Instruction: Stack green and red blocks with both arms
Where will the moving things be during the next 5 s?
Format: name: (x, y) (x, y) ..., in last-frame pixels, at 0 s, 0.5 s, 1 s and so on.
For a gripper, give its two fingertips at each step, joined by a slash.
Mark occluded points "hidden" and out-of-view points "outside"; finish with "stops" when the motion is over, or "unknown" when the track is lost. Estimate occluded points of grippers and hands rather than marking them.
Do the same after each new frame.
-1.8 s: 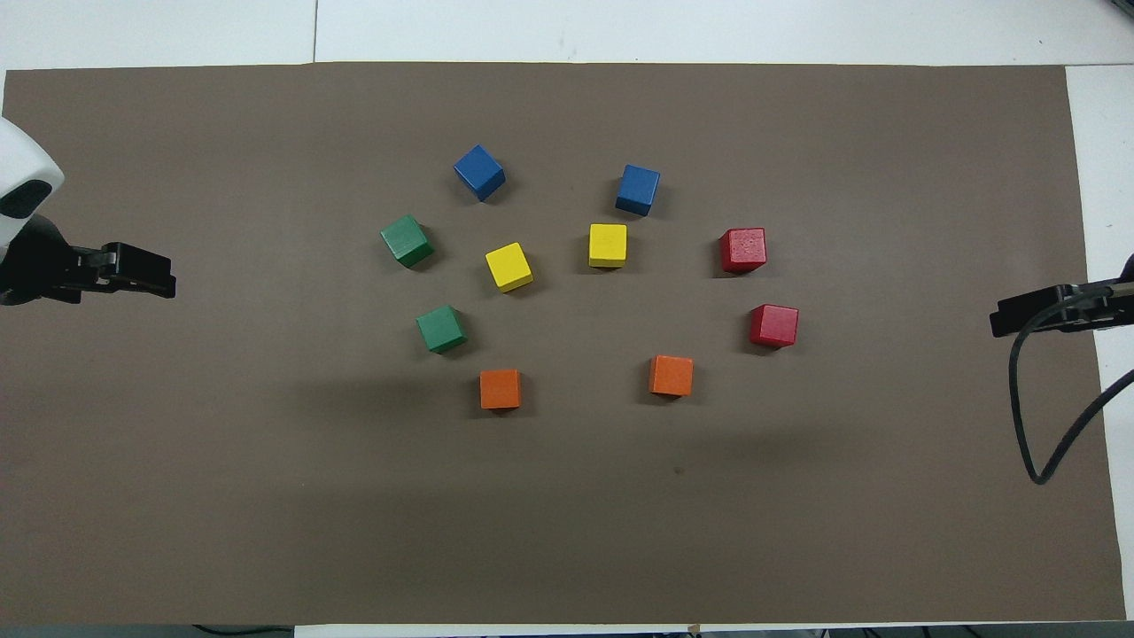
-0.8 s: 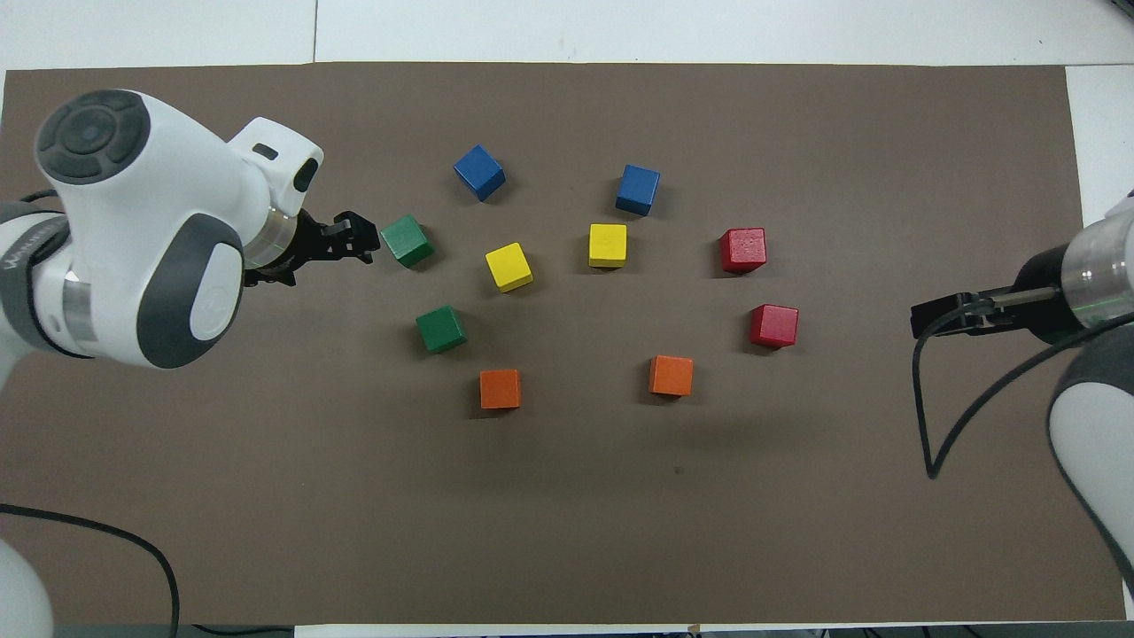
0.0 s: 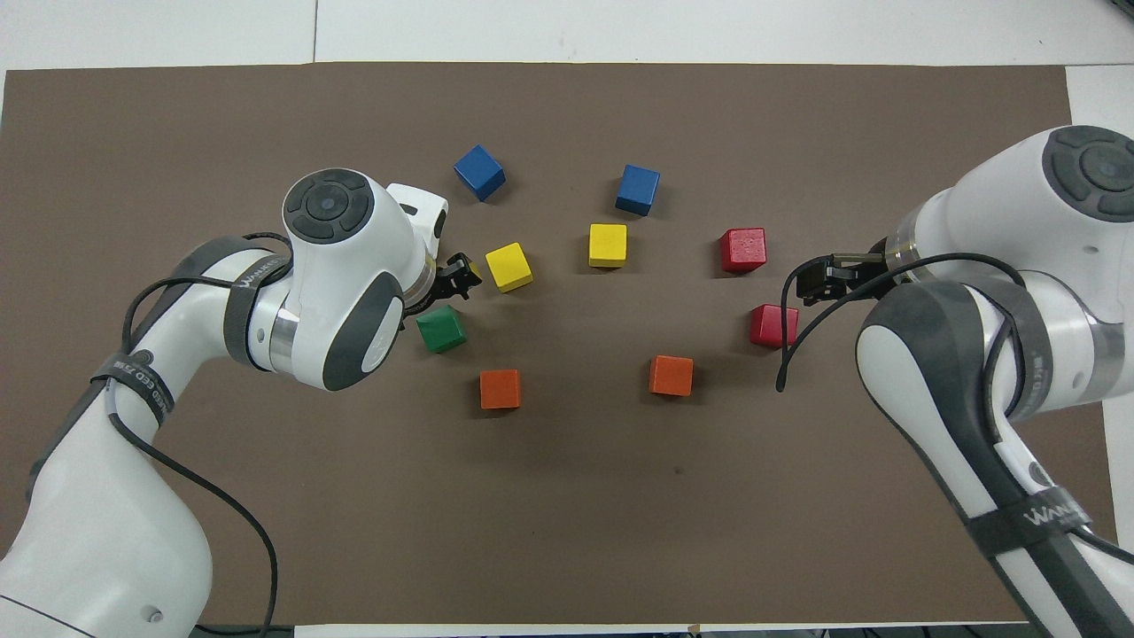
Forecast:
green block: (441, 330) (441, 330) (441, 330) (405, 326) (260, 306) (233, 291) stops
red block: (773, 326) (773, 326) (773, 326) (773, 326) (773, 326) (773, 326) (771, 325) (795, 310) (847, 290) (888, 285) (905, 289)
robot's left gripper: (459, 290)/(400, 319) (463, 307)/(404, 330) (467, 315)/(411, 337) (442, 323)/(407, 335) (281, 301)/(243, 306) (257, 278)/(220, 280) (246, 281)/(209, 283) (245, 286)/(209, 289) (250, 282)/(201, 287) (278, 213)/(216, 237) (411, 196)/(354, 229)
robot's right gripper: (885, 302)/(810, 296) (849, 298)/(779, 287) (814, 297)/(748, 283) (808, 299)/(744, 285) (807, 308)/(745, 295) (803, 318)/(742, 304) (797, 321)/(745, 310) (791, 317)/(756, 311) (902, 264)/(865, 265) (914, 274)/(880, 280) (921, 276)/(887, 282)

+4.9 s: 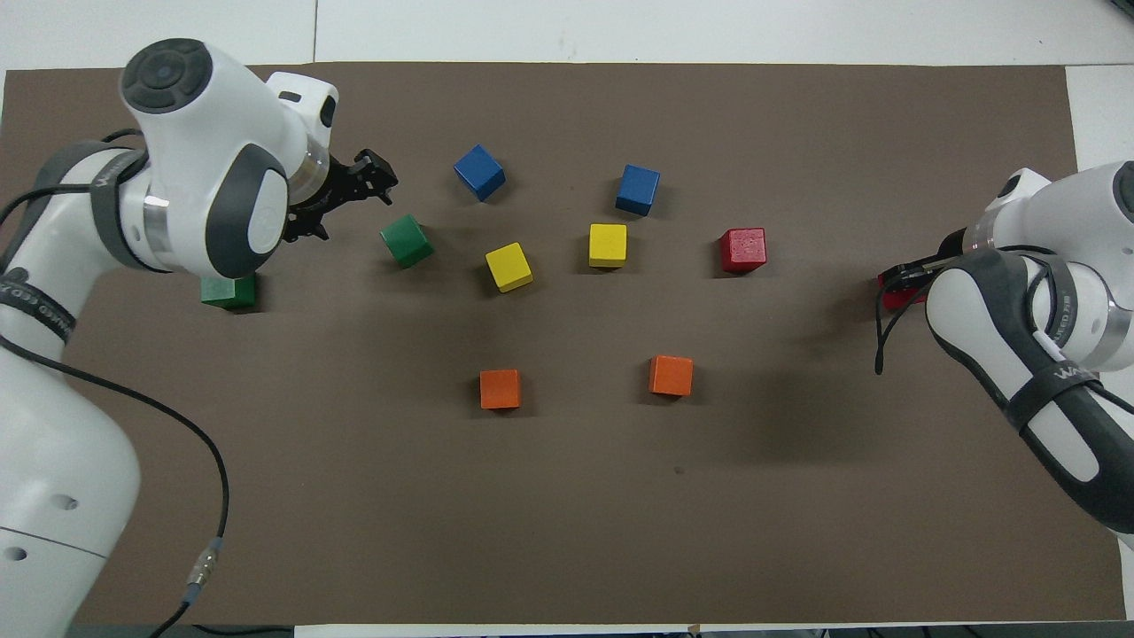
green block: (408, 241) (408, 241) (408, 241) (406, 244) (404, 249) (313, 241) (217, 258) (201, 271) stops
red block: (742, 250) (742, 250) (742, 250) (742, 250) (742, 250) (742, 250) (742, 250) (742, 250) (742, 250) (787, 238) (871, 223)
robot's left gripper: (382, 196)/(324, 229) (422, 206)/(366, 237) (431, 221)/(378, 251) (432, 226)/(380, 256) (425, 235)/(389, 257) (342, 233)/(306, 249) (240, 259)/(200, 263) (225, 274)/(187, 274) (213, 281)/(175, 283) (221, 280)/(183, 282) (224, 281)/(187, 283)
robot's right gripper: (922, 277)/(889, 283) (924, 278)/(890, 283) (934, 274)/(883, 283) (922, 223)/(859, 237) (817, 217)/(749, 232) (790, 217)/(725, 226) (790, 229)/(727, 231) (782, 233)/(720, 233) (770, 239)/(713, 239) (762, 243)/(726, 243) (908, 209)/(869, 216)

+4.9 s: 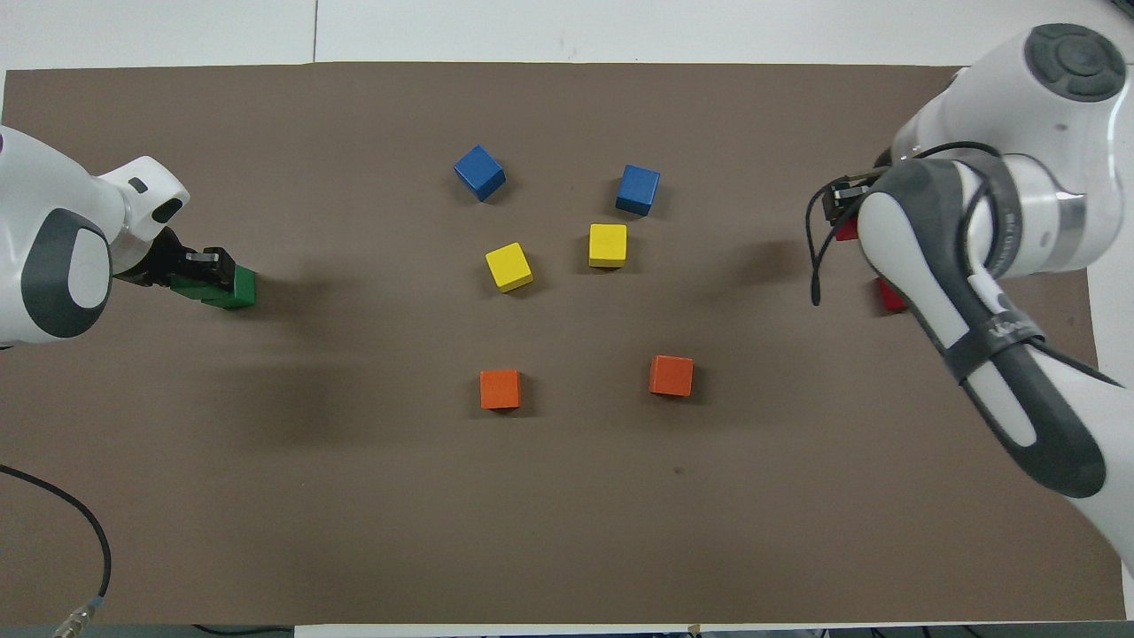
red block: (858, 220) (948, 246) (938, 282) (930, 284) stops
robot's left gripper: (224, 281)/(187, 283) (225, 282)/(187, 285) (244, 286)/(180, 289) (227, 272)/(160, 275) (179, 251)/(107, 256) (139, 247)/(58, 253) (125, 270)/(39, 276) (158, 287)/(73, 290) (174, 320)/(89, 320) (169, 299)/(82, 298) (170, 302)/(84, 301)
robot's right gripper: (880, 211)/(841, 216) (962, 234)/(923, 243) (956, 268)/(919, 276) (943, 276)/(907, 284) stops

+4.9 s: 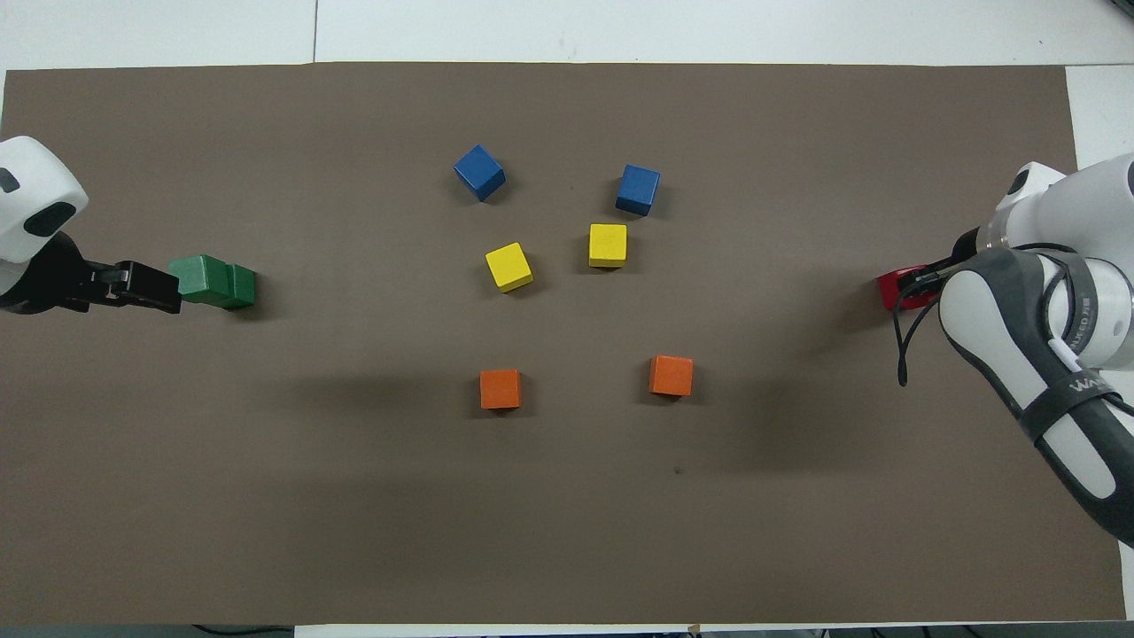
robot's left gripper: (169, 301)/(82, 300) (167, 301)/(80, 300) (165, 292)/(74, 289) (170, 281)/(77, 275) (168, 278)/(77, 276) (168, 278)/(77, 276) (161, 278)/(71, 277) stops
robot's right gripper: (940, 277)/(905, 287) (947, 275)/(900, 288) (958, 271)/(896, 287) (999, 250)/(927, 267) (1070, 270)/(982, 285) (1093, 262)/(1000, 274) (1077, 247)/(980, 265) (1064, 265)/(969, 284) (1083, 267)/(988, 284) (1096, 277)/(1001, 291) (1093, 280)/(998, 293)

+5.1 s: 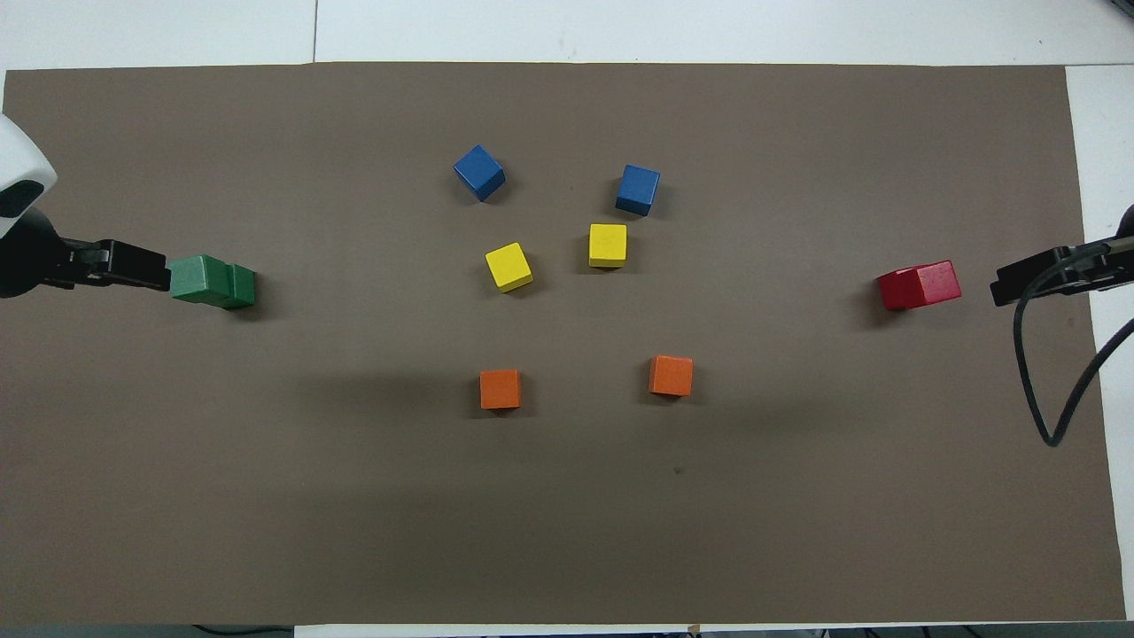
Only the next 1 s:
robot's right gripper: (1097, 280)/(1001, 294) (1125, 276)/(1026, 288) (1124, 283)/(1025, 295)

